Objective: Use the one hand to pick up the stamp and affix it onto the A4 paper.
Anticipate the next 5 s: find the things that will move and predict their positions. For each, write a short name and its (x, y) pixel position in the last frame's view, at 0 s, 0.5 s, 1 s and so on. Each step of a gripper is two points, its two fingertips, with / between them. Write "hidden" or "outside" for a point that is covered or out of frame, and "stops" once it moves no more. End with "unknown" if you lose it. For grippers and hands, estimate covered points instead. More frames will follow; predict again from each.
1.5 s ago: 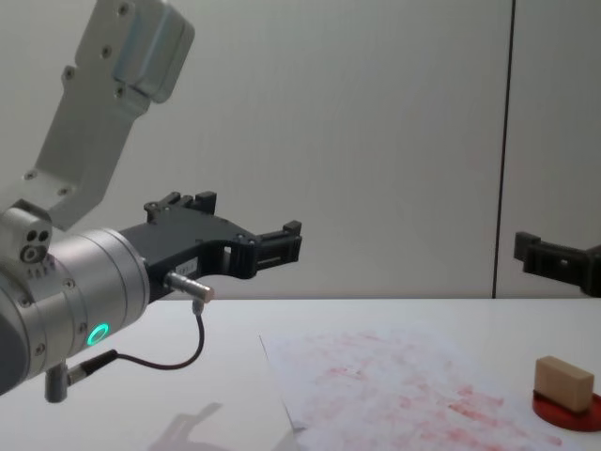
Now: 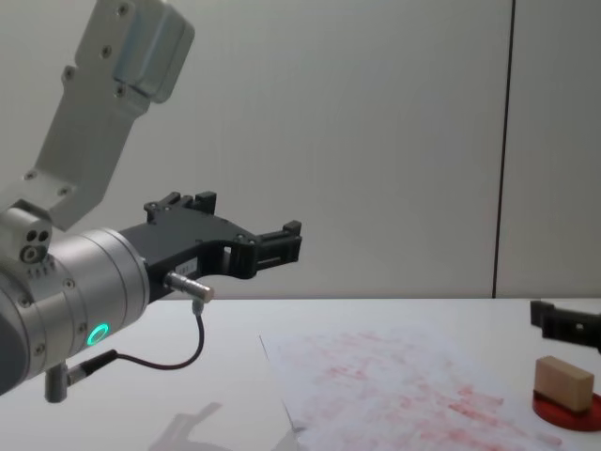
wooden stamp block: (563, 385) (563, 385) (563, 385) (563, 385) (539, 361) (494, 352) (436, 365) (411, 379) (407, 394) (403, 409) (412, 367)
right gripper: (537, 313)/(599, 288) (542, 354)/(599, 329) (546, 377)/(599, 359) (560, 381)/(584, 373) (539, 357)/(561, 350) (495, 348)/(515, 340) (437, 360)/(456, 352) (411, 375)/(430, 366) (407, 391)/(426, 381) (403, 406)/(422, 395) (413, 365)/(433, 356)

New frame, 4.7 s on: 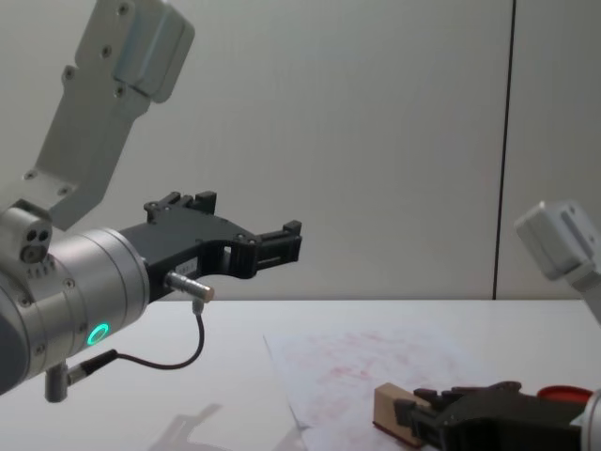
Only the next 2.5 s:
wooden stamp block: (401, 415) (419, 335) (480, 298) (536, 330) (554, 357) (569, 380)
right gripper: (401, 412)/(421, 401) (421, 333)/(441, 325) (482, 292)/(503, 286) (536, 326)/(557, 319) (553, 353)/(574, 345) (567, 374)/(588, 366)

